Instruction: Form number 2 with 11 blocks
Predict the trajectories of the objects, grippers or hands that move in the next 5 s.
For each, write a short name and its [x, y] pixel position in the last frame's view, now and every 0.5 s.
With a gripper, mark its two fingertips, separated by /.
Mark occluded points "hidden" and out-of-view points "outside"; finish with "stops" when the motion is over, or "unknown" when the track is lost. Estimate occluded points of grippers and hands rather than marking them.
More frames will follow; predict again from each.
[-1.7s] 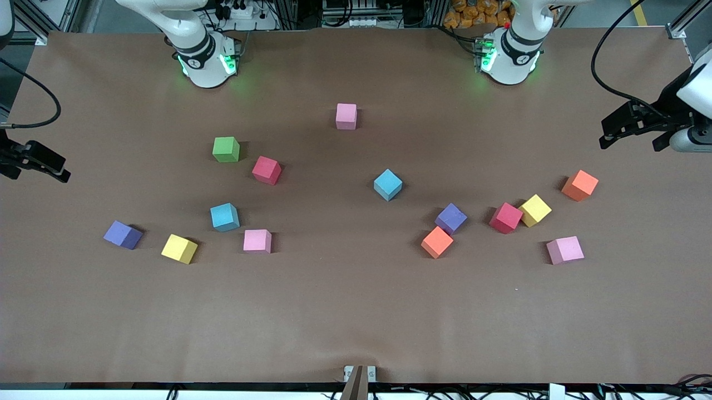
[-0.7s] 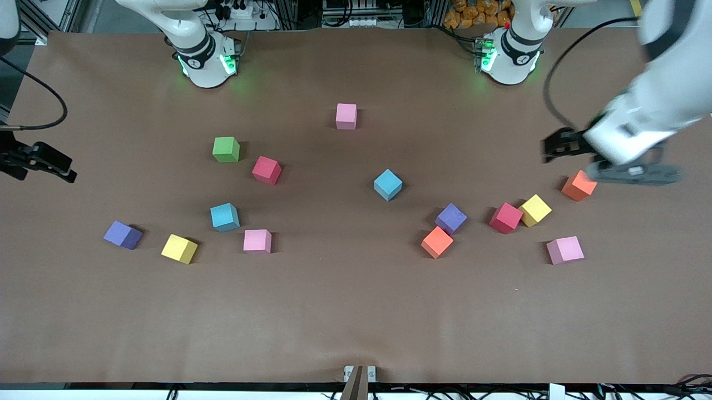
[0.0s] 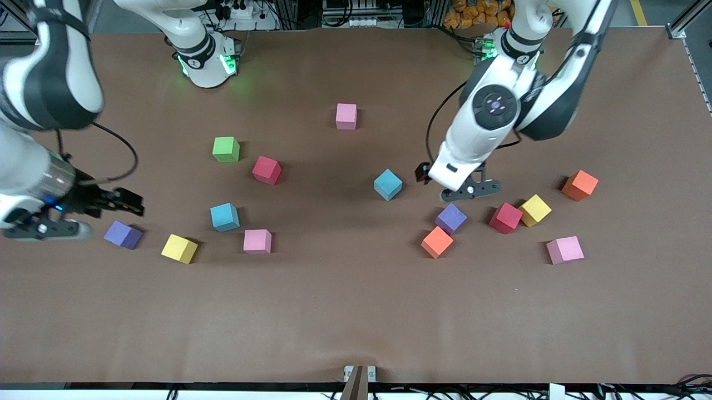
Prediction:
cyan block: [387, 184] [387, 184] [387, 184] [387, 184] [387, 184] [387, 184] [386, 168] [383, 147] [375, 130] [370, 123] [368, 118]
robot's left gripper: [426, 181]/[460, 175] [395, 186]/[421, 171] [385, 188]/[409, 172] [381, 192]/[404, 176] [378, 193]/[400, 177] [383, 192]/[396, 182] [377, 180]/[386, 167] [385, 153]/[390, 138] [374, 136]/[375, 121] [371, 132]/[371, 117] [370, 125]/[372, 110]
robot's right gripper: [101, 214]/[140, 212] [154, 245]/[189, 245] [203, 252]/[236, 254] [228, 250]/[260, 251] [234, 249]/[265, 249] [239, 247]/[269, 246] [239, 246]/[269, 245] [241, 245]/[270, 244] [244, 245]/[269, 244] stops

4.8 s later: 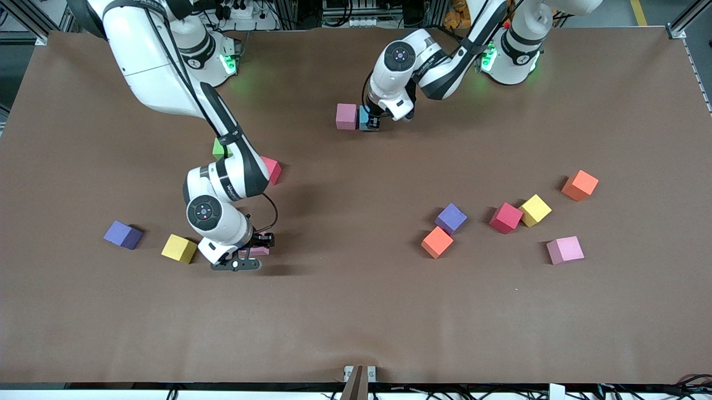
pink block: [256, 243] [248, 241] [240, 239] [237, 231] [240, 215] [242, 201] [244, 192] [245, 184] [253, 178] [268, 170] [295, 157]
robot's left gripper: [369, 126]/[370, 111] [369, 124]/[370, 110] [366, 123]/[369, 109] [366, 123]/[368, 109] [366, 124]/[368, 110] [366, 125]/[368, 111] [365, 125]/[367, 111] [364, 127]/[367, 110] [363, 131]/[367, 107] [366, 125]/[372, 100] [390, 160]/[403, 135]
robot's right gripper: [247, 246]/[266, 246] [238, 249]/[258, 248] [231, 245]/[252, 245] [224, 233]/[245, 234] [233, 213]/[253, 215] [234, 199]/[254, 201] [236, 186]/[258, 187] [235, 182]/[257, 184] [240, 179]/[261, 180] [260, 168]/[281, 170] [286, 156]/[307, 157]

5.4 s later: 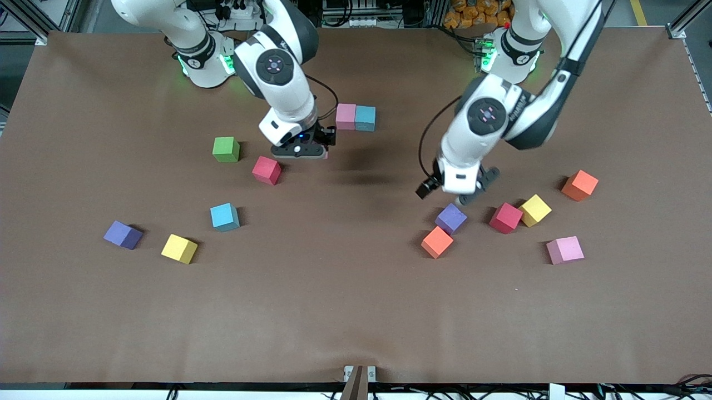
pink block: [316, 148] [341, 144] [358, 141] [362, 140] [367, 139] [368, 141] [373, 138] [382, 126] [385, 123] stops
robot's left gripper: [424, 195]/[447, 176] [439, 205]/[470, 200] [438, 202]/[468, 212] [439, 198]/[465, 215] [439, 198]/[465, 215] [438, 200]/[464, 216] [437, 200]/[463, 217] [437, 200]/[462, 217] [438, 201]/[464, 217] stops
robot's right gripper: [305, 148]/[326, 149] [330, 147]/[350, 146] [349, 142]/[368, 142] [359, 139]/[378, 138] [357, 141]/[376, 141] [358, 145]/[375, 139] [365, 146]/[377, 133] [381, 131]/[387, 116] [388, 133]/[390, 117] [389, 127]/[391, 112] [391, 121]/[392, 107]

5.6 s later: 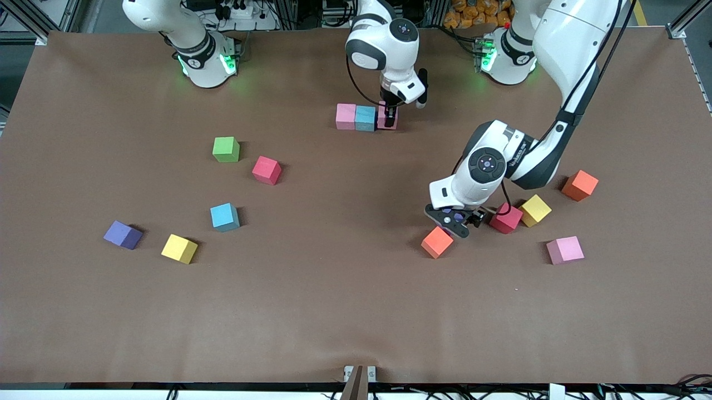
robot's left gripper: [441, 204]/[466, 221] [440, 206]/[465, 223] [440, 206]/[465, 223] [439, 207]/[465, 224] [439, 208]/[465, 226] [439, 209]/[465, 227] [441, 210]/[465, 228] [440, 211]/[464, 229] [439, 214]/[460, 230] [441, 216]/[458, 229] [435, 210]/[451, 219]
robot's right gripper: [388, 126]/[389, 111] [386, 128]/[387, 113] [384, 129]/[385, 115] [384, 130]/[385, 115] [385, 132]/[386, 110] [385, 133]/[387, 111] [387, 130]/[388, 108] [377, 128]/[381, 105] [346, 131]/[355, 105] [281, 161]/[302, 134] [213, 197]/[246, 178]

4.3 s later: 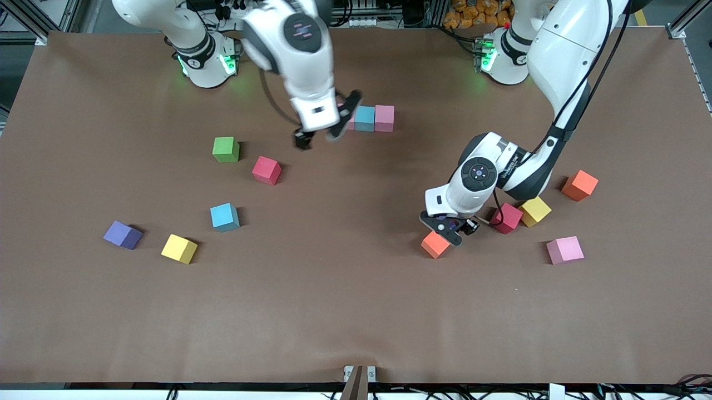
robot's left gripper: [440, 216]/[458, 229] [440, 215]/[456, 226] [422, 192]/[438, 199] [401, 166]/[417, 169] [387, 152]/[403, 151] [380, 149]/[396, 148] [376, 144]/[392, 142] stops
robot's right gripper: [307, 147]/[323, 120] [234, 186]/[264, 164] [179, 219]/[214, 206] [182, 226]/[215, 219] [201, 223]/[231, 215] [202, 223]/[231, 215] [204, 223]/[233, 214] [210, 222]/[238, 214] [212, 223]/[240, 215] [214, 223]/[237, 216] [217, 222]/[234, 217]

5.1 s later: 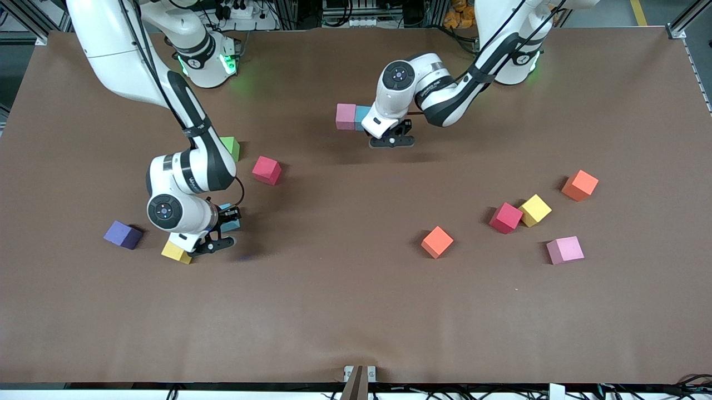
cyan block: [225, 217] [225, 219] [218, 220] [214, 219] [211, 217] [226, 207] [249, 193] [272, 178] hidden hidden hidden
robot's left gripper: [376, 138]/[392, 137] [377, 137]/[393, 137] [378, 138]/[393, 137] [377, 139]/[392, 138] [376, 138]/[393, 138] [371, 137]/[398, 136] [368, 135]/[396, 134] [387, 164]/[418, 164] [423, 214]/[456, 219] [433, 243]/[463, 257] [424, 238]/[451, 254]
robot's right gripper: [217, 222]/[234, 218] [217, 224]/[233, 219] [209, 224]/[226, 220] [203, 221]/[221, 216] [202, 220]/[220, 216] [203, 217]/[221, 213] [232, 197]/[250, 194] [257, 179]/[275, 177] [296, 167]/[314, 164] [328, 171]/[346, 168] [353, 172]/[369, 171]

